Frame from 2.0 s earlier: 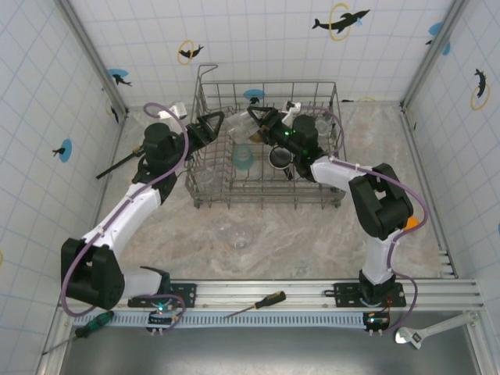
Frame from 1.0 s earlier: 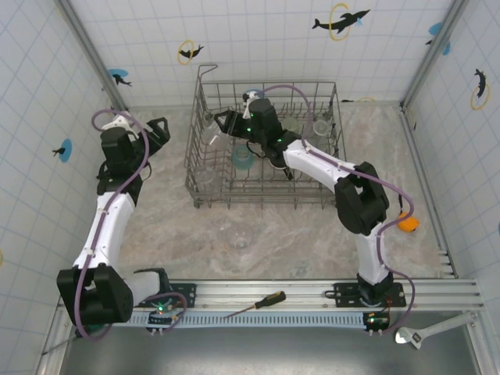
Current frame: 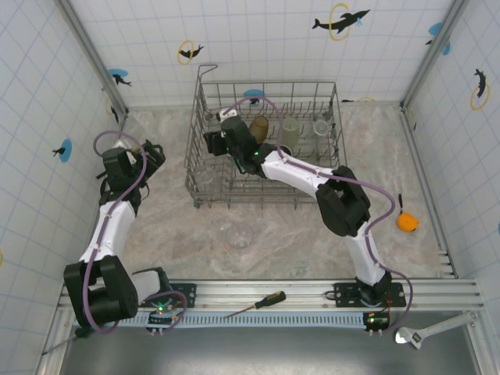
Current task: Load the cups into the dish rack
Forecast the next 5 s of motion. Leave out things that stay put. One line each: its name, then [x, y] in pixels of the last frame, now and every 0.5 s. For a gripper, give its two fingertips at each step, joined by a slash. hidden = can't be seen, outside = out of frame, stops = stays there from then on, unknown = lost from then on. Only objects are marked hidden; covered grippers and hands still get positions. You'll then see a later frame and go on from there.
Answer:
robot's left gripper: [143, 165]/[160, 147] [145, 165]/[161, 148] [145, 166]/[161, 148] [145, 166]/[161, 148] [146, 166]/[162, 148] [146, 166]/[162, 148] [145, 165]/[161, 148] [142, 166]/[159, 148] [143, 171]/[159, 153] [154, 193]/[172, 174] [169, 209]/[190, 193]
robot's right gripper: [206, 135]/[224, 131] [201, 138]/[218, 132] [198, 139]/[215, 133] [200, 142]/[217, 135] [199, 146]/[217, 139] [196, 145]/[219, 135] [200, 141]/[225, 134] [211, 123]/[238, 118] [237, 131]/[264, 130] [258, 136]/[285, 137] [261, 139]/[287, 140]

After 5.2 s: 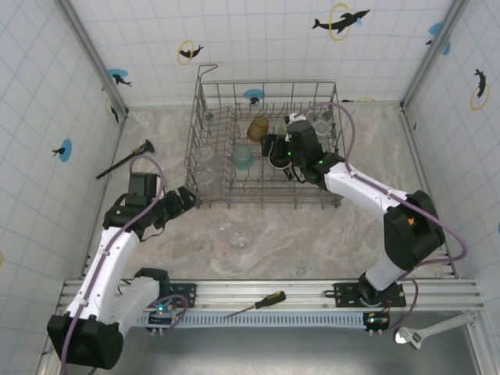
clear plastic cup: [239, 236] [239, 236] [239, 236] [240, 236] [240, 236] [241, 235] [244, 230] [247, 224] [259, 210] [276, 197] [293, 180]
robot's left gripper: [172, 212]/[194, 198] [186, 217]/[207, 204] [205, 226]/[226, 220] [214, 226]/[232, 223] [222, 227]/[233, 226] [228, 232]/[233, 232] [230, 230]/[231, 230] [235, 221]/[236, 221] [247, 206]/[248, 206] [263, 196]/[264, 197] [282, 177]/[283, 177]
robot's right gripper: [262, 138]/[288, 140] [262, 138]/[288, 140] [262, 139]/[288, 142] [267, 145]/[292, 148] [269, 143]/[294, 146] [270, 141]/[295, 144] [272, 143]/[297, 147] [279, 141]/[304, 146] [284, 140]/[309, 146] [285, 139]/[310, 145] [296, 137]/[320, 144]

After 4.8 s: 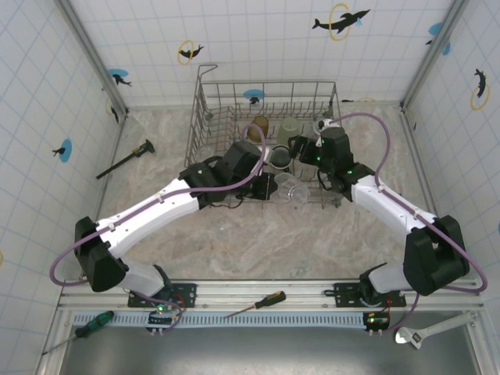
clear plastic cup: [290, 190] [298, 166] [263, 137] [243, 125] [247, 117] [249, 112] [249, 112] [247, 112] [244, 112] [242, 110] [241, 107]
robot's left gripper: [275, 187]/[276, 187] [283, 163]/[284, 163] [250, 137]/[250, 137] [231, 129]/[232, 128] [235, 122]/[235, 122] [237, 117]/[237, 117] [237, 118]/[238, 118] [238, 118]/[238, 118] [237, 119]/[238, 117] [231, 121]/[235, 113] [217, 113]/[223, 103]
robot's right gripper: [290, 139]/[315, 146] [307, 135]/[330, 144] [309, 136]/[332, 145] [294, 129]/[311, 139] [278, 123]/[289, 134] [268, 111]/[274, 124] [260, 101]/[263, 114] [257, 98]/[257, 111] [256, 96]/[255, 107] [253, 99]/[254, 108] [253, 88]/[257, 97]

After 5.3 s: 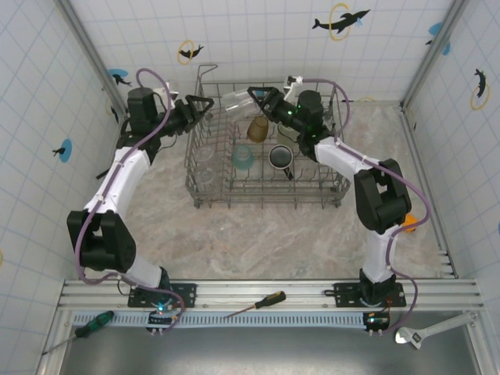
clear plastic cup: [240, 105] [225, 106] [214, 114] [210, 123] [211, 130] [209, 133] stops
robot's left gripper: [204, 113]/[213, 102] [168, 114]/[180, 99] [160, 132]/[172, 116] [161, 146]/[175, 131] [160, 156]/[175, 142] [159, 156]/[175, 141] [159, 156]/[175, 141] [159, 156]/[175, 141] [159, 156]/[175, 141] [159, 156]/[175, 141] [153, 157]/[170, 141]
robot's right gripper: [250, 88]/[255, 97] [231, 87]/[242, 93] [216, 99]/[230, 99] [215, 107]/[231, 105] [210, 114]/[227, 112] [209, 125]/[225, 122] [208, 124]/[224, 122] [206, 128]/[223, 125] [201, 130]/[220, 127] [202, 127]/[223, 125] [210, 105]/[235, 103]

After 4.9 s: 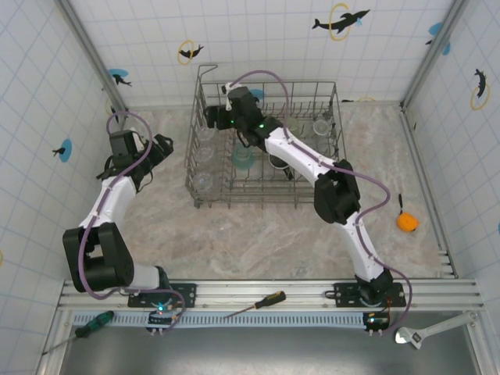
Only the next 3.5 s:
robot's left gripper: [153, 157]/[171, 141] [145, 161]/[164, 145] [135, 173]/[157, 158] [135, 189]/[157, 175] [139, 200]/[162, 188] [137, 204]/[161, 193] [144, 199]/[170, 192] [145, 198]/[170, 192]
robot's right gripper: [206, 111]/[230, 108] [256, 90]/[283, 91] [324, 108]/[351, 116] [352, 138]/[379, 148] [360, 160]/[388, 170] [361, 175]/[388, 185] [361, 191]/[389, 201] [357, 187]/[384, 195]

